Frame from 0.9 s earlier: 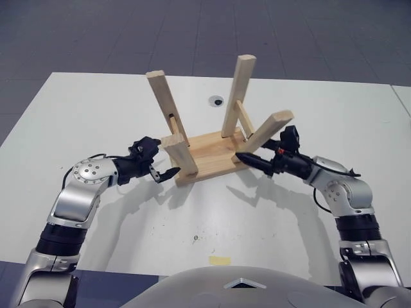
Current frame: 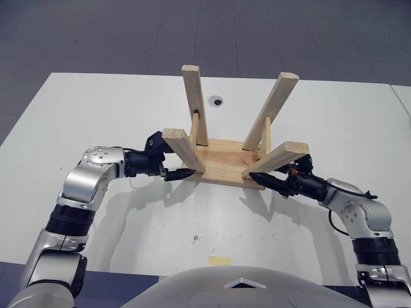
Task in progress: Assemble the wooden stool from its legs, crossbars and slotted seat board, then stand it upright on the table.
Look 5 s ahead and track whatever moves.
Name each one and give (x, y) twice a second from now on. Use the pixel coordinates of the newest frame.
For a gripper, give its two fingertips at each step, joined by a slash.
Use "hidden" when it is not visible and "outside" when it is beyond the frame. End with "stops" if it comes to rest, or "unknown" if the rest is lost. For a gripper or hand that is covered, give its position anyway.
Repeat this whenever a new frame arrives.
wooden stool: (230, 136) (234, 139) (236, 154) (240, 138) (240, 138) (240, 139) (242, 127) (246, 102) (249, 93) stops
left gripper: (196, 171)/(184, 148) (202, 175)/(196, 164) (201, 164)/(195, 159) (175, 139)/(164, 139) (190, 175)/(182, 146) (199, 174)/(193, 159) (196, 140)/(189, 134) (195, 77)/(190, 81) (160, 55)/(130, 60) (152, 71)/(107, 71) (167, 83)/(125, 83)
right gripper: (249, 174)/(265, 162) (254, 173)/(263, 164) (258, 144)/(265, 149) (313, 140)/(319, 144) (272, 189)/(293, 166) (263, 186)/(277, 173) (281, 148)/(287, 144) (312, 80)/(309, 91) (317, 95)/(339, 110) (317, 104)/(362, 116) (293, 101)/(333, 101)

